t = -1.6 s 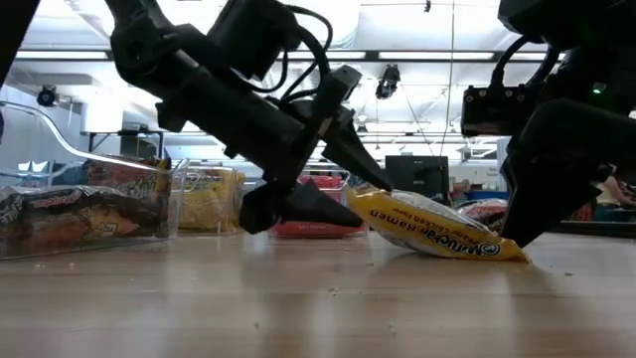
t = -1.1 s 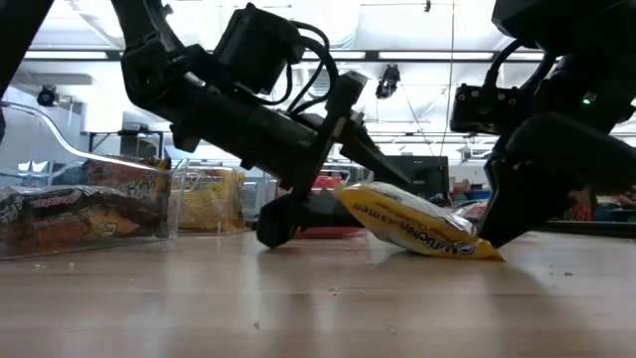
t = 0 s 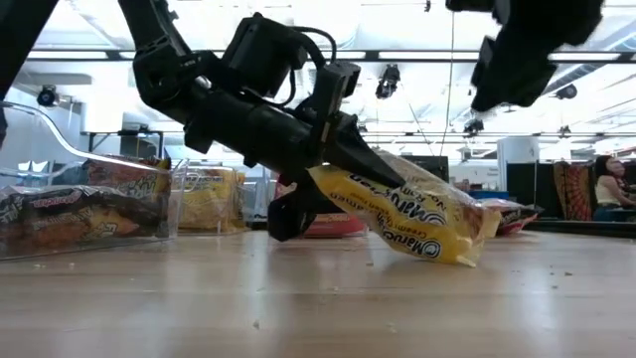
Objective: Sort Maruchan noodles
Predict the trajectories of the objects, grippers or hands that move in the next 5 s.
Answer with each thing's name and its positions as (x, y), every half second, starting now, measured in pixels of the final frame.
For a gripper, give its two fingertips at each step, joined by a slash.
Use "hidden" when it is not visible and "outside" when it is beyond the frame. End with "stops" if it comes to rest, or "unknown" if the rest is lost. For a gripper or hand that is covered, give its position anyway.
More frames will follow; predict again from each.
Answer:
yellow Maruchan ramen packet: (409, 209) (429, 154) (448, 99) (458, 81) (462, 87) (464, 92) (448, 78) (396, 32) (389, 16) (383, 2) (381, 5)
robot's left gripper: (391, 205)/(400, 184) (395, 133)/(399, 112) (418, 94)/(421, 70) (428, 77)/(432, 52) (430, 77)/(436, 40) (398, 76)/(403, 41) (333, 98)/(340, 72) (321, 62)/(326, 34) (340, 5)/outside outside outside
robot's right gripper: (483, 113)/(478, 124) (474, 71)/(472, 105) (448, 63)/(444, 103) (445, 61)/(439, 94) (448, 64)/(442, 87) (455, 75)/(449, 97) (445, 65)/(441, 83) outside/(380, 16) outside outside outside

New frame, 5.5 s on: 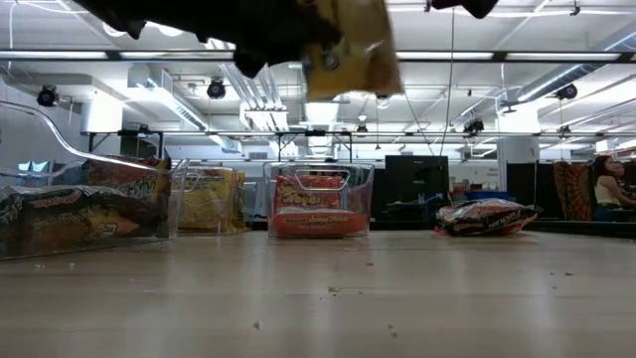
yellow Maruchan ramen packet: (350, 43) (245, 94) (197, 146) (194, 172) (194, 187) (194, 197) stops
robot's left gripper: (333, 42)/(337, 32) (231, 99)/(235, 98) (180, 144)/(182, 146) (177, 173)/(175, 174) (181, 186)/(180, 187) (177, 182)/(177, 186) (202, 157)/(206, 160) (289, 89)/(294, 78) (310, 48)/(316, 34) (319, 75)/(331, 69) (308, 79)/(320, 78)
robot's right gripper: outside/(432, 11) (455, 17)/(443, 43) (462, 38)/(451, 61) (462, 38)/(451, 61) (463, 40)/(452, 62) (463, 40)/(452, 62) (466, 43)/(456, 66) (519, 137)/(523, 135) (504, 178)/(522, 183) (471, 177)/(489, 196) (479, 201)/(499, 220)

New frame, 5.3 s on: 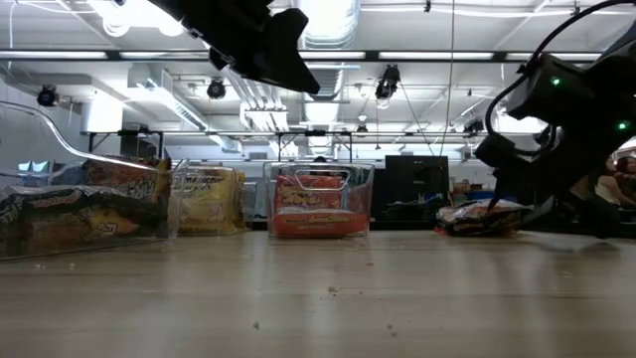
black Fire Noodle packet: (485, 217) (485, 217) (478, 217) (469, 216) (460, 211) (442, 209) (416, 208) (424, 181) (432, 154) (439, 155) (442, 201)
robot's left gripper: (304, 87)/(316, 88) (303, 92)/(315, 93) (303, 92)/(315, 93) (303, 92)/(315, 93) (303, 92)/(315, 93) (300, 100)/(310, 103) (325, 102)/(328, 91) (307, 97)/(309, 72) (309, 93)/(311, 74) (309, 96)/(311, 78) (303, 131)/(308, 108)
robot's right gripper: (488, 212)/(511, 228) (488, 214)/(511, 228) (485, 205)/(506, 218) (482, 205)/(491, 211) (482, 198)/(484, 199) (467, 192)/(468, 193) (448, 193)/(449, 194) (443, 153)/(443, 154) (422, 92)/(422, 93) (425, 120)/(425, 121) (433, 148)/(432, 153)

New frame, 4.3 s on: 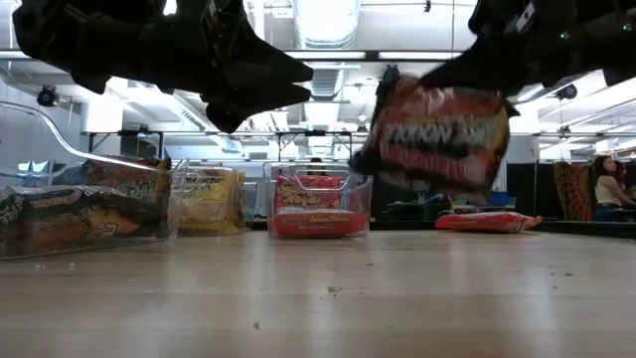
black Fire Noodle packet: (437, 137) (441, 182) (444, 228) (444, 228) (440, 228) (466, 201) (444, 221) (455, 214) (445, 218) (434, 222) (418, 224)
robot's left gripper: (310, 93)/(311, 75) (307, 105)/(309, 86) (320, 164)/(329, 140) (369, 151)/(380, 125) (363, 168)/(373, 146) (356, 191)/(367, 168) (396, 187)/(410, 162) (396, 173)/(412, 144) (383, 188)/(401, 163) (382, 194)/(401, 167) (375, 204)/(395, 179)
robot's right gripper: (420, 85)/(420, 86) (418, 143)/(418, 144) (479, 179)/(479, 184) (479, 213)/(479, 214) (486, 231)/(487, 231) (507, 246)/(507, 246) (500, 243)/(500, 243) (509, 253)/(508, 253) (506, 254)/(505, 254) (493, 245)/(493, 245) (486, 274)/(485, 274)

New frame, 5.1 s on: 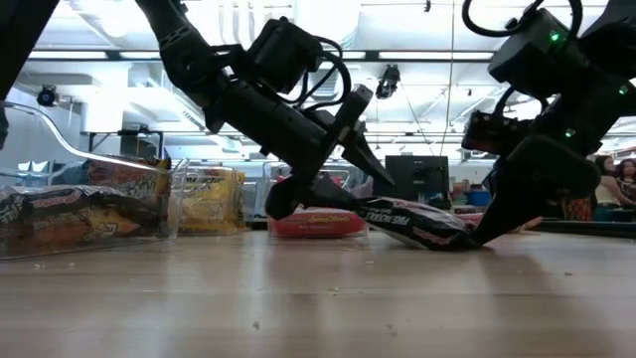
black Fire Noodle packet: (414, 224) (408, 222) (405, 225) (413, 213) (415, 209) (420, 209) (428, 177) (355, 120) (218, 90) (119, 96) (78, 119)
robot's left gripper: (371, 208)/(392, 184) (362, 199)/(383, 175) (346, 226)/(370, 204) (380, 211)/(400, 183) (386, 202)/(402, 179) (393, 194)/(402, 180) (397, 167)/(405, 153) (339, 109)/(344, 97) (209, 52)/(210, 39) (103, 87)/(103, 79) (74, 88)/(70, 80)
robot's right gripper: (484, 283)/(483, 282) (491, 306)/(490, 304) (491, 306)/(491, 306) (488, 305)/(488, 305) (482, 302)/(482, 302) (470, 267)/(470, 267) (508, 188)/(508, 188) (519, 225)/(519, 225) (499, 252)/(499, 252) (493, 269)/(493, 269) (491, 265)/(491, 265)

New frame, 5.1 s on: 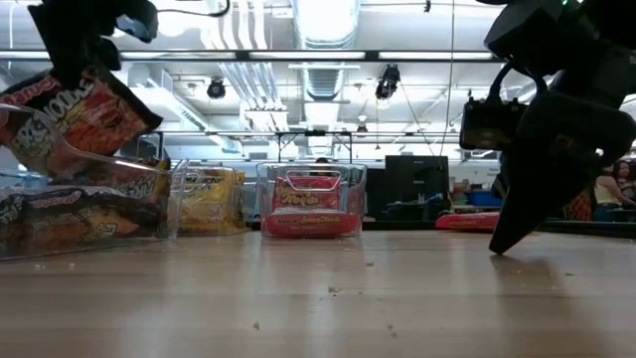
black Fire Noodle packet: (72, 124) (68, 149) (81, 167) (104, 181) (105, 185) (107, 190) (105, 193) (98, 193) (91, 193) stops
clear bin of black noodle packets: (79, 193) (79, 193) (85, 193) (92, 194) stops
robot's left gripper: (74, 94)/(69, 87) (79, 123)/(69, 118) (93, 142)/(79, 139) (100, 153)/(86, 149) (108, 160)/(91, 156) (129, 162)/(103, 159) (156, 155)/(134, 157) (217, 123)/(212, 126) (302, 76)/(305, 54) (347, 57)/(353, 14) (380, 59)/(392, 4)
robot's right gripper: (495, 265)/(495, 265) (490, 261)/(490, 261) (490, 260)/(490, 260) (490, 260)/(490, 260) (489, 259)/(489, 259) (489, 259)/(489, 259) (489, 259)/(489, 259) (489, 259)/(489, 259) (488, 258)/(488, 258) (488, 258)/(488, 258) (484, 255)/(484, 255)

